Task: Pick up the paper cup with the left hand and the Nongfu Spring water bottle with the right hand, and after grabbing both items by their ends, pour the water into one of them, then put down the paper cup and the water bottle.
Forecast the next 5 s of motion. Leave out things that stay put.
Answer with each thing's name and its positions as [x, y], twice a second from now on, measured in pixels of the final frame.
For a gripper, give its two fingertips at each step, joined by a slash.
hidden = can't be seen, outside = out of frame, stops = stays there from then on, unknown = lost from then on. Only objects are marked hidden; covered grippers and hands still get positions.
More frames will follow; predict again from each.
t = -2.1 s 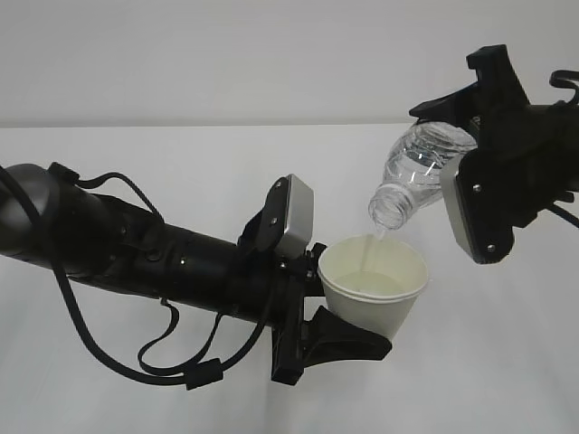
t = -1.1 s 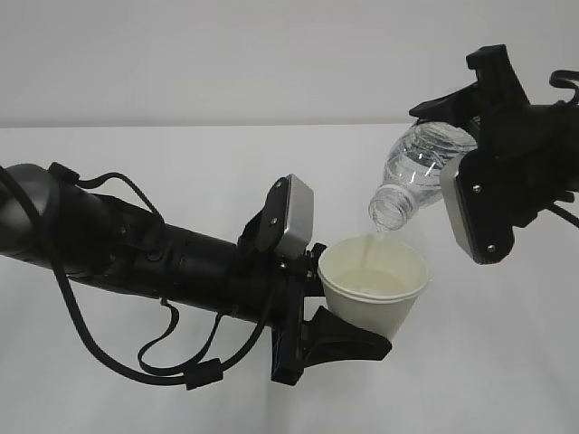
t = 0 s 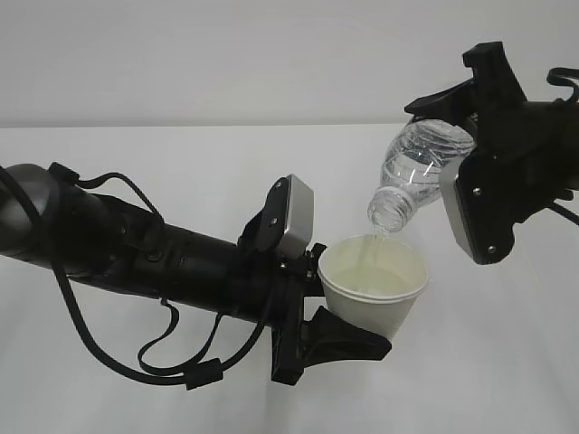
white paper cup: [372, 291] [372, 291] [372, 291] [372, 291] [372, 291] [372, 291] [372, 288] [371, 274] [369, 265] [366, 260] [364, 258]
clear water bottle with green label: [437, 155] [437, 155] [437, 155] [437, 155] [437, 155] [437, 155] [437, 153] [437, 147] [436, 137] [435, 126] [439, 104]
robot's left gripper: [378, 300]/[385, 342] [378, 300]/[385, 342] [378, 300]/[385, 342] [378, 300]/[385, 342] [378, 300]/[385, 342] [378, 300]/[385, 342] [378, 301]/[385, 343] [378, 287]/[388, 326] [373, 273]/[386, 308] [370, 272]/[384, 306] [365, 270]/[380, 302]
robot's right gripper: [427, 153]/[415, 111] [427, 152]/[414, 111] [427, 152]/[414, 111] [427, 152]/[414, 111] [427, 152]/[414, 110] [427, 152]/[414, 110] [427, 152]/[414, 110] [427, 149]/[417, 105] [423, 148]/[417, 102] [413, 142]/[416, 93] [416, 129]/[432, 80]

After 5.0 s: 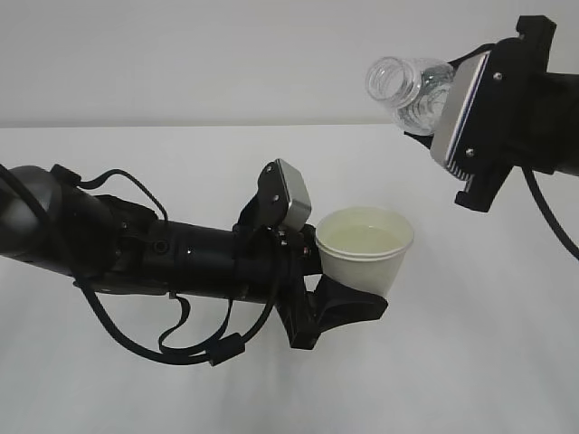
white paper cup: [364, 258] [362, 254] [357, 247] [340, 226] [311, 204] [276, 183] [232, 160] [178, 144] [136, 131] [115, 138] [100, 153]
clear water bottle with green label: [439, 104] [449, 81] [457, 71] [457, 72] [454, 83] [461, 94] [467, 91] [469, 89] stops
robot's left gripper: [365, 270]/[380, 302] [364, 266]/[380, 298] [359, 259]/[377, 289] [344, 245]/[363, 271] [316, 222]/[334, 243] [285, 201]/[303, 218] [241, 179]/[260, 192] [187, 163]/[207, 172] [141, 146]/[165, 154] [125, 166]/[151, 171] [100, 168]/[128, 171]
robot's right gripper: [416, 129]/[432, 80] [426, 114]/[452, 69] [434, 104]/[465, 65] [434, 106]/[468, 72] [423, 121]/[459, 94] [430, 130]/[466, 109] [435, 127]/[473, 107] stops

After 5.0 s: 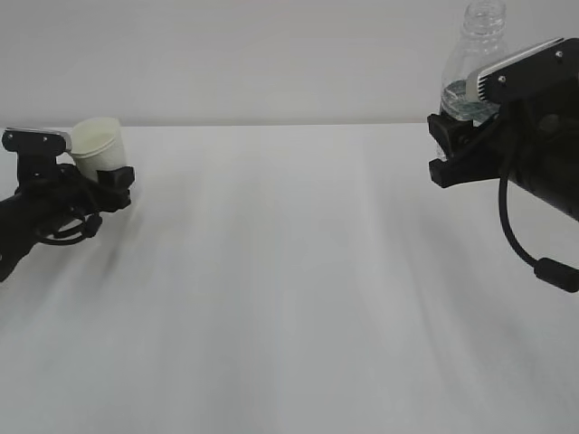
white paper cup: [100, 153] [89, 170] [89, 179] stops
clear water bottle with green label: [470, 87] [470, 87] [470, 87] [470, 87] [470, 87] [471, 86] [476, 86] [489, 88] [502, 91] [497, 117] [498, 142]
robot's left gripper: [100, 168]/[128, 171] [83, 182]/[113, 182] [84, 190]/[114, 191] [87, 187]/[122, 189] [83, 194]/[121, 195] [58, 219]/[100, 220] [37, 210]/[81, 212] [46, 185]/[89, 191] [52, 186]/[94, 193] stops
robot's right gripper: [438, 124]/[476, 106] [438, 124]/[476, 106] [438, 124]/[476, 106] [438, 124]/[476, 106] [438, 124]/[476, 106] [438, 124]/[476, 106] [438, 123]/[476, 106] [455, 118]/[495, 108] [466, 118]/[507, 110] [460, 145]/[499, 138] [462, 165]/[499, 161]

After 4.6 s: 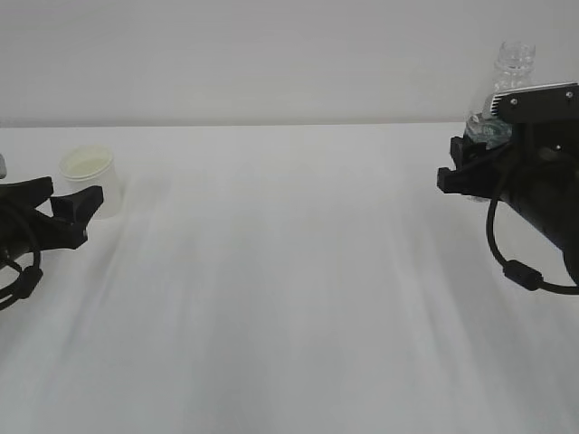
clear water bottle with green label: [495, 124] [498, 147] [496, 162] [487, 164] [477, 167] [474, 167] [474, 168] [470, 171] [467, 176] [466, 179] [464, 181]
robot's left gripper: [54, 185]/[95, 192] [54, 185]/[95, 192] [56, 185]/[96, 193] [57, 186]/[96, 193] [58, 186]/[97, 193] [62, 186]/[100, 195] [62, 186]/[100, 195] [63, 187]/[100, 195] [61, 179]/[99, 188] [63, 179]/[100, 188] [57, 164]/[95, 174]
robot's right gripper: [459, 149]/[497, 143] [463, 166]/[499, 162] [464, 183]/[498, 181] [449, 180]/[480, 176] [445, 181]/[476, 178] [443, 181]/[478, 178] [441, 179]/[479, 176] [441, 177]/[480, 174] [436, 189]/[477, 185] [440, 197]/[485, 193] [455, 206]/[503, 202]

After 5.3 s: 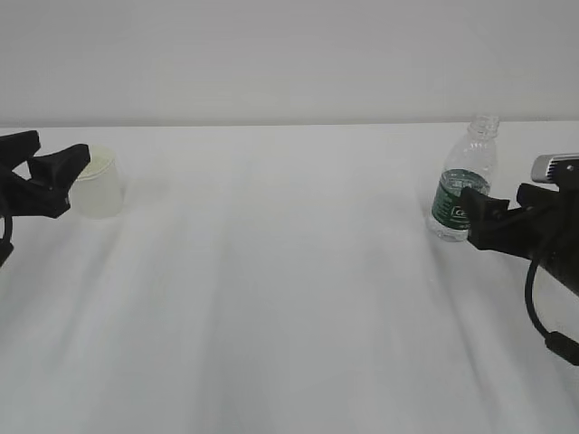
robot's left gripper: [40, 138]/[81, 149] outside/[21, 92] outside outside stops
robot's right gripper: [468, 198]/[518, 193] [482, 170]/[535, 165] [506, 138]/[564, 131] [549, 106]/outside outside outside outside outside stops

